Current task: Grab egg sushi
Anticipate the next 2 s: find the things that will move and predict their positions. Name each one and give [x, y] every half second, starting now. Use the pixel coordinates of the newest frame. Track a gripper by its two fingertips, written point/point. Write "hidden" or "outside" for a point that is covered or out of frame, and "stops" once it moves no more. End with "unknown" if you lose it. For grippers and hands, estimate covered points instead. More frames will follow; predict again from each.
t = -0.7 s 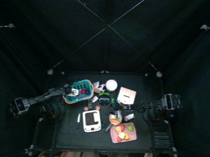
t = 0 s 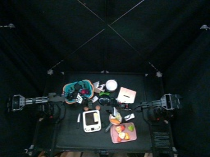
left gripper: [81, 104]/[82, 101] [76, 106]/[77, 103] [72, 108]/[72, 106] [70, 109]/[71, 107] [70, 109]/[71, 107]
right gripper: [109, 114]/[115, 116] [103, 114]/[108, 117] [98, 114]/[101, 118] [94, 117]/[97, 121] [93, 119]/[95, 123]

